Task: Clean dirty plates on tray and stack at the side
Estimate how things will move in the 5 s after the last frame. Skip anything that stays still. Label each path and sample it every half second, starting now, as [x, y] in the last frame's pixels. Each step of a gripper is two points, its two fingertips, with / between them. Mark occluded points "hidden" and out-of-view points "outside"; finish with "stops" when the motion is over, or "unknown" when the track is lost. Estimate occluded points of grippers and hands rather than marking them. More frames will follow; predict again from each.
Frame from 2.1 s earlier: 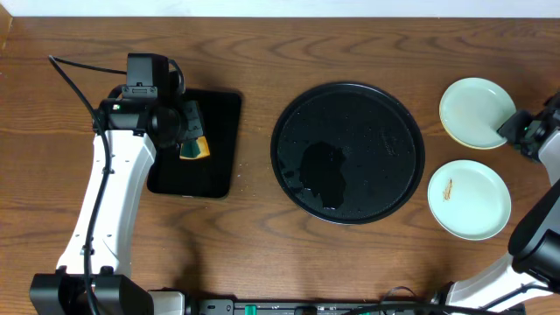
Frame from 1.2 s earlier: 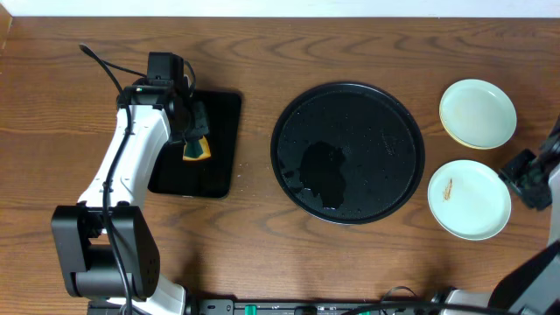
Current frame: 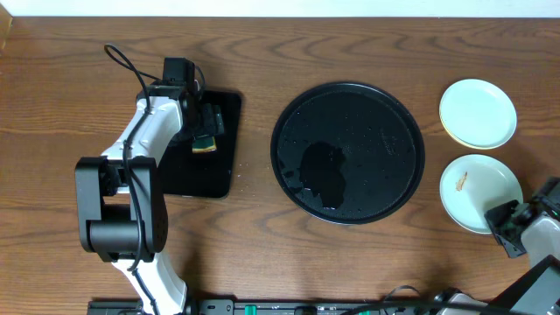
pale green plate with sauce streak: [481, 193] [504, 144] [380, 136] [359, 141] [351, 144] [352, 142] [355, 134] [355, 138] stops
yellow plate: [478, 115] [476, 103] stops
robot's left gripper: [185, 136]/[217, 129] [185, 136]/[217, 129] [185, 136]/[217, 129] [185, 136]/[217, 129] [185, 136]/[217, 129] [185, 136]/[217, 129] [185, 136]/[217, 129] [185, 136]/[217, 129] [185, 136]/[217, 129] [185, 135]/[217, 128] [196, 133]/[216, 129]
robot's right gripper: [501, 229]/[501, 229] [533, 177]/[533, 177] [418, 142]/[418, 142] [379, 141]/[396, 145] [379, 120]/[395, 116] [381, 129]/[381, 129] [392, 137]/[392, 137] [386, 134]/[403, 135] [387, 136]/[391, 137] stops

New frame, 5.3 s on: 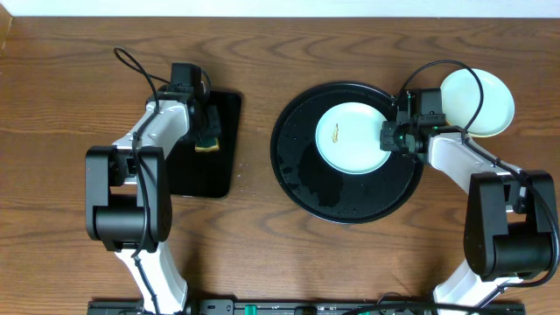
yellow and green sponge: [207, 140] [206, 145] [203, 143] [201, 145] [200, 144] [200, 139] [200, 135] [200, 130] [200, 127] [220, 106] [274, 113]
robot's left gripper: [196, 133]/[216, 129] [196, 145]/[216, 141] [203, 127]/[207, 126] [186, 145]/[214, 140] [189, 147]/[215, 142] [202, 142]/[205, 142] [198, 124]/[200, 124] [194, 123]/[196, 123] [197, 127]/[199, 126] [211, 106]/[213, 106] [291, 87]/[293, 87]

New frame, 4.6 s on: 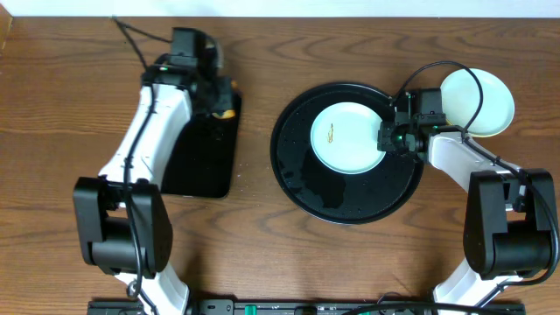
yellow and green sponge: [225, 101] [287, 116] [325, 126] [325, 134] [326, 135] [332, 129] [337, 124] [334, 129] [345, 137] [295, 92] [303, 97]
robot's left gripper: [225, 100]/[227, 100] [304, 95]/[307, 95] [328, 120]/[330, 120] [323, 129]/[325, 130] [324, 133]/[326, 134] [337, 141]/[339, 142] [338, 121]/[340, 122] [332, 127]/[334, 127] [347, 141]/[348, 142] [303, 76]/[305, 77] [272, 91]/[274, 91]

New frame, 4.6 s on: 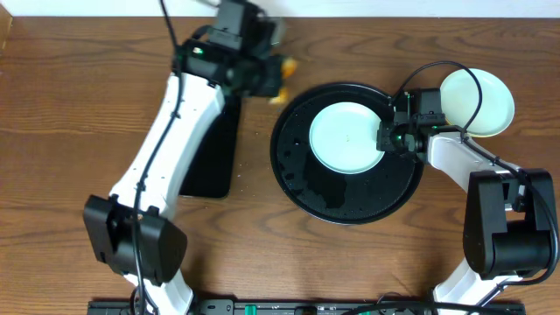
pale green plate with sauce streak: [347, 137] [347, 137] [347, 137] [347, 137] [346, 137] [345, 137] [345, 137] [345, 137] [348, 135] [355, 130] [357, 128]
yellow and green sponge: [282, 81] [309, 101] [336, 121] [363, 141] [343, 120] [323, 100] [286, 101] [224, 134] [198, 149] stops
robot's left gripper: [272, 84]/[274, 84] [299, 92]/[301, 92] [365, 136]/[366, 135] [365, 143]/[366, 143] [355, 147]/[357, 147] [323, 123]/[324, 122] [286, 77]/[288, 77] [192, 117]/[195, 117] [185, 145]/[212, 141] stops
robot's right gripper: [381, 135]/[381, 135] [381, 135]/[381, 135] [381, 135]/[381, 135] [381, 135]/[381, 135] [381, 135]/[381, 135] [380, 135]/[380, 135] [377, 136]/[380, 137] [375, 137]/[380, 137] [377, 137]/[378, 137] [378, 136]/[378, 136] [376, 100]/[376, 100]

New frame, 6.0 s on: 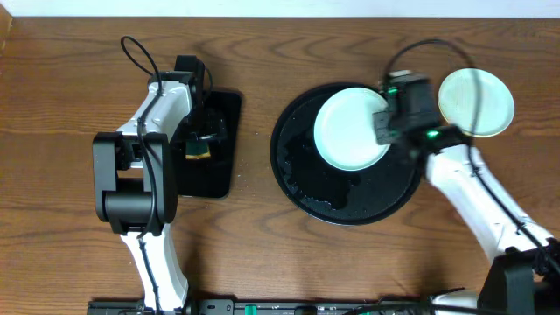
pale green plate with sauce streak: [353, 129] [351, 140] [349, 151] [349, 151] [349, 151] [349, 151] [349, 151] [349, 151] [349, 151] [379, 131] [490, 91]
robot's right gripper: [389, 115]/[389, 115] [384, 142]/[385, 142] [378, 145]/[390, 144] [341, 146]/[341, 146] [337, 154]/[337, 154] [332, 157]/[332, 157] [339, 153]/[339, 153] [361, 136]/[361, 136] [380, 146]/[391, 146] [413, 110]/[413, 110] [540, 103]/[540, 103]

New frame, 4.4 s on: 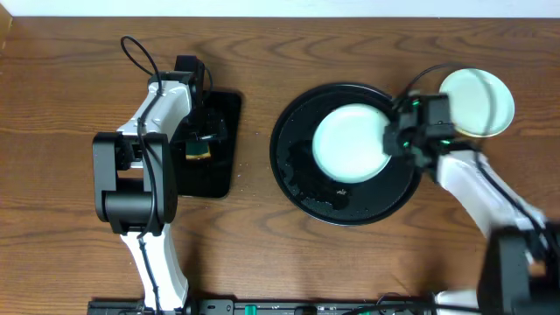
pale green plate with sauce streak: [353, 143] [485, 84] [512, 118] [535, 139] [541, 141] [522, 112] [498, 84] [484, 94] [476, 105] [475, 115] [475, 122]
clean pale green plate: [476, 102] [476, 102] [476, 102] [476, 102] [476, 102] [476, 102] [476, 102] [476, 102] [476, 106] [475, 116] [475, 123]
yellow plate: [476, 103] [476, 103] [476, 103] [476, 103] [476, 103] [476, 103] [476, 103] [476, 103] [476, 107] [475, 117] [475, 123]
robot's right gripper: [389, 132]/[389, 132] [530, 99]/[530, 99] [510, 92]/[537, 107] [516, 121]/[542, 137] outside outside [533, 103]/[533, 103] [502, 103]/[519, 111] [477, 118]/[477, 118] [471, 141]/[471, 141] [439, 111]/[478, 123]

